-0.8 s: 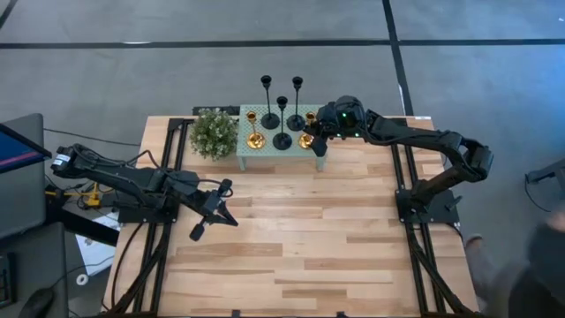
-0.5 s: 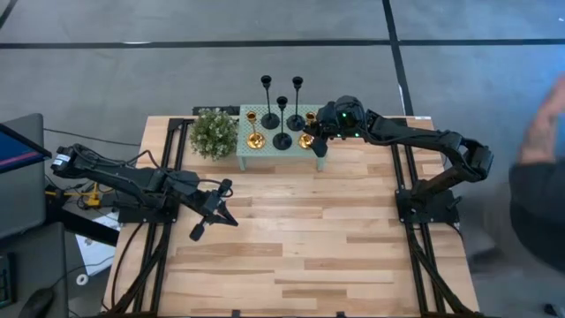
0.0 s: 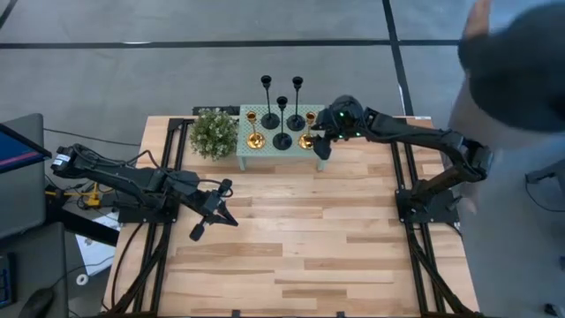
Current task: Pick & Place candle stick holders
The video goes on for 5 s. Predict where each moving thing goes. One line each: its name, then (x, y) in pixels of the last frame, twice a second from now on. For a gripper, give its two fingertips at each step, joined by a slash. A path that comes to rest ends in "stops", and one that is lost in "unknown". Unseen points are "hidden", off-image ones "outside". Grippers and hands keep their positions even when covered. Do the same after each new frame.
robot's left gripper: (236, 225)/(236, 225) (236, 225)/(236, 225) (237, 224)/(237, 224) (237, 223)/(237, 224) (239, 219)/(239, 219) (242, 211)/(242, 211) stops
robot's right gripper: (305, 139)/(309, 129) (318, 147)/(322, 136) (332, 158)/(332, 155) (331, 159)/(331, 157) (325, 164)/(325, 164) (325, 161)/(325, 161) (346, 169)/(346, 169) (368, 168)/(368, 168) (374, 171)/(374, 171) (360, 179)/(360, 179) (355, 189)/(355, 189)

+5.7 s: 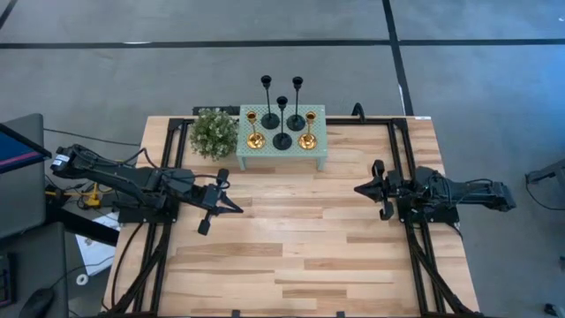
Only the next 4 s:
robot's left gripper: (242, 211)/(242, 211) (233, 199)/(233, 199) (210, 193)/(210, 194) (200, 196)/(200, 196) (214, 202)/(214, 202) (223, 211)/(223, 212) stops

